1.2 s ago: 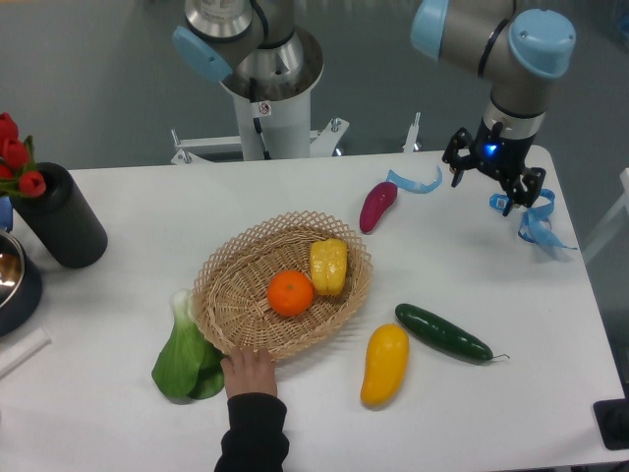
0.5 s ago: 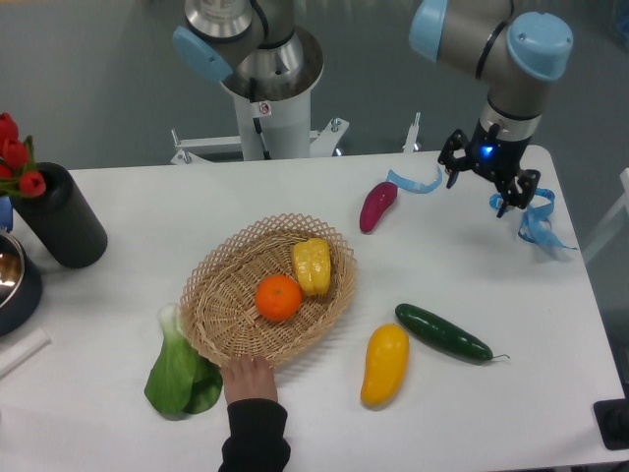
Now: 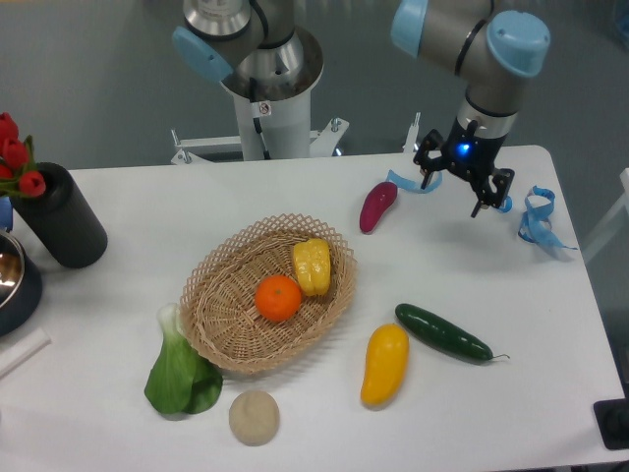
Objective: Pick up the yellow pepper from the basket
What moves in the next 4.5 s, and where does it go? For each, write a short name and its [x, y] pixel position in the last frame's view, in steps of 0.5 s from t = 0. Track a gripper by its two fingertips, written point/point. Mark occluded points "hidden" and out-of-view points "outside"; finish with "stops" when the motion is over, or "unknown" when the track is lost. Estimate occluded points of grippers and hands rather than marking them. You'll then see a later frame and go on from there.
yellow bell pepper: [312, 265] [312, 265] [312, 265] [312, 265] [312, 265] [312, 266] [313, 269] [327, 279] [346, 274] [415, 262]
gripper: [475, 209]/[429, 184] [434, 221]/[383, 206] [390, 238]/[338, 229] [351, 255]/[299, 249] [344, 257]/[294, 251] [342, 261]/[292, 257] [338, 265]/[295, 261] [337, 277]/[328, 276] [355, 270]/[346, 269] [422, 258]/[413, 258]

